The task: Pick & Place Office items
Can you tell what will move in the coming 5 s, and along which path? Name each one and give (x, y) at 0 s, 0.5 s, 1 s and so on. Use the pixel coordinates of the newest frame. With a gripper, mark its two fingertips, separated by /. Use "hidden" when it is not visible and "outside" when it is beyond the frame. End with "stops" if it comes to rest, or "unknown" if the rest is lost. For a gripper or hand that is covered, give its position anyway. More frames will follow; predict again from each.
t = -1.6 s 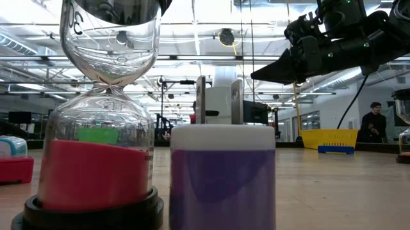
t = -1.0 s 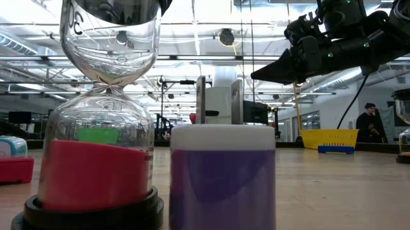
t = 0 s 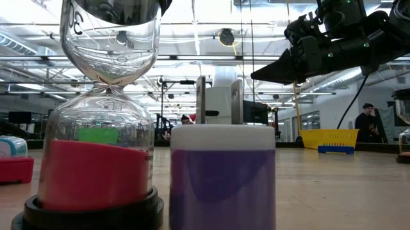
robot's left gripper: outside outside outside outside outside (86, 90)/(85, 90) (144, 87)/(144, 86) (150, 84)/(149, 84) (147, 81)/(147, 81) (155, 99)/(155, 99) (157, 101)/(157, 101)
robot's right gripper: (251, 75)/(251, 75) (251, 75)/(251, 75) (251, 75)/(251, 75) (251, 75)/(251, 75) (251, 75)/(251, 75) (251, 75)/(251, 75) (251, 76)/(251, 76) (247, 75)/(247, 75) (245, 88)/(245, 88) (235, 94)/(241, 97) (223, 91)/(236, 95)

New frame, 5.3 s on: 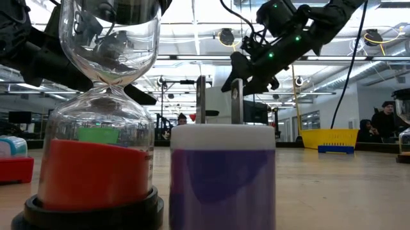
small hourglass with blue sand: (210, 131) (210, 131) (210, 131) hidden hidden hidden hidden (143, 130) (134, 128) stops
robot's left gripper: (157, 101)/(157, 101) (157, 101)/(157, 101) (157, 102)/(157, 102) (145, 97)/(145, 97) (142, 98)/(142, 98) (142, 99)/(142, 99) (141, 96)/(141, 96) (141, 92)/(141, 92) stops
robot's right gripper: (223, 91)/(237, 96) (209, 107)/(223, 110) (201, 114)/(213, 116) (201, 116)/(211, 117) (197, 114)/(206, 116) (195, 117)/(201, 118) (176, 90)/(181, 94) (133, 111)/(139, 113) (129, 106)/(135, 108) (130, 112)/(139, 113) (142, 98)/(155, 100)

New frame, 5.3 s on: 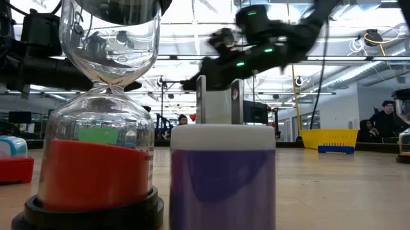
small hourglass with blue sand: (135, 130) (135, 130) (135, 130) (135, 130) (135, 130) (135, 130) (135, 130) (135, 130) (134, 130) (131, 126) (117, 121)
robot's left gripper: (143, 84)/(143, 84) (157, 84)/(158, 82) (166, 76)/(169, 69) (142, 90)/(151, 81) (145, 100)/(156, 92) (143, 108)/(153, 106) (141, 110)/(151, 108) (138, 119)/(147, 119) (141, 122)/(148, 122) (142, 112)/(147, 112) (106, 84)/(113, 84)
robot's right gripper: (189, 87)/(197, 88) (245, 91)/(245, 91) (250, 92)/(250, 92) stops

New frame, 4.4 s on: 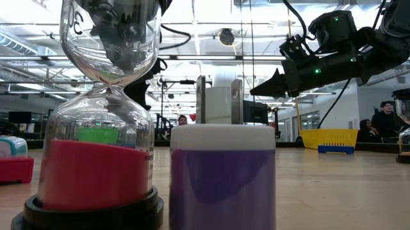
small hourglass with blue sand: (134, 127) (120, 122) (105, 117) (91, 112) (92, 123) hidden hidden hidden hidden hidden hidden
robot's left gripper: (142, 118)/(147, 119) (112, 90)/(118, 89) (92, 87)/(100, 89) (83, 99)/(93, 102) (91, 105)/(103, 106) (93, 114)/(106, 116) (93, 120)/(106, 122) (93, 121)/(106, 123) (91, 120)/(107, 124) (90, 119)/(105, 124) (89, 113)/(95, 117)

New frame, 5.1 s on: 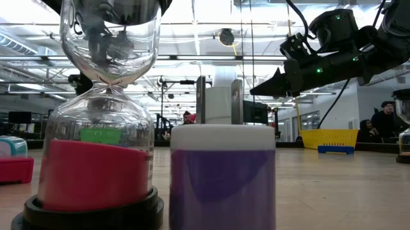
robot's left gripper: (93, 114)/(97, 117) (99, 118)/(99, 118) (100, 131)/(100, 131) (101, 131)/(101, 131) (97, 130)/(97, 130) (93, 134)/(93, 134) (94, 138)/(94, 138) (93, 136)/(93, 136) (91, 134)/(91, 134) (93, 133)/(93, 133) (104, 135)/(104, 136)

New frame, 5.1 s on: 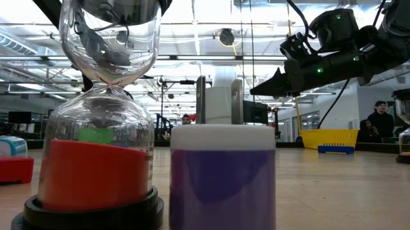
blue plastic block: (336, 149) (336, 149) (336, 149) (336, 149) (336, 149) (336, 149) (336, 149) (336, 149) (340, 147) (325, 119) (325, 113)
robot's left gripper: (105, 136)/(105, 136) (110, 135)/(110, 135) (115, 122)/(115, 122) (142, 104)/(142, 104) (151, 78)/(151, 78) (149, 76)/(148, 75) (150, 75)/(150, 75) (149, 77)/(149, 77) (148, 73)/(148, 73) (129, 65)/(128, 64) (131, 69)/(130, 69)
robot's right gripper: (250, 91)/(250, 91) (250, 91)/(250, 91) (250, 91)/(250, 91) (251, 93)/(251, 93) (267, 97)/(267, 97) (332, 122)/(334, 122) (326, 140)/(337, 139) (330, 155)/(340, 151) (332, 152)/(338, 150) (313, 115)/(322, 115) (314, 113)/(324, 112)

